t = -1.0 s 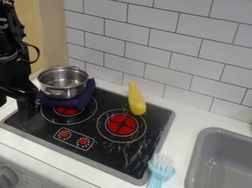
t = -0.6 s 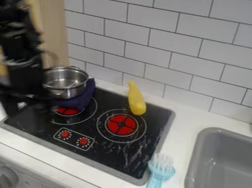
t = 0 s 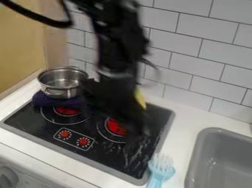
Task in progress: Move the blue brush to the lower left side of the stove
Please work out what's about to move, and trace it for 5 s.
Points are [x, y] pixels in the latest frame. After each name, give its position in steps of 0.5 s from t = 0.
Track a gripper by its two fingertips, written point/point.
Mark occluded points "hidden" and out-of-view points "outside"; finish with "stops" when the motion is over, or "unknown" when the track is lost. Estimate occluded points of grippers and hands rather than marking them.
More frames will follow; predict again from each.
blue brush: [158, 178] [158, 178] [158, 178] [158, 178] [159, 179] [156, 170] [139, 150] [103, 129] [67, 128] [32, 126] [27, 124]
black robot gripper: [88, 119]/[130, 148] [117, 155]/[156, 185] [130, 171]/[167, 187] [136, 176]/[172, 187] [148, 183]/[167, 187] [146, 174]/[164, 184] [128, 155]/[148, 162] [91, 137]/[113, 139] [58, 136]/[77, 133] [26, 135]/[41, 126] [23, 134]/[36, 124]

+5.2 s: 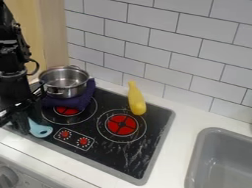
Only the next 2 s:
black robot gripper: [24, 134]/[38, 123] [20, 130]/[43, 116] [22, 118]/[52, 103] [38, 100]/[73, 89] [66, 110]/[106, 103]

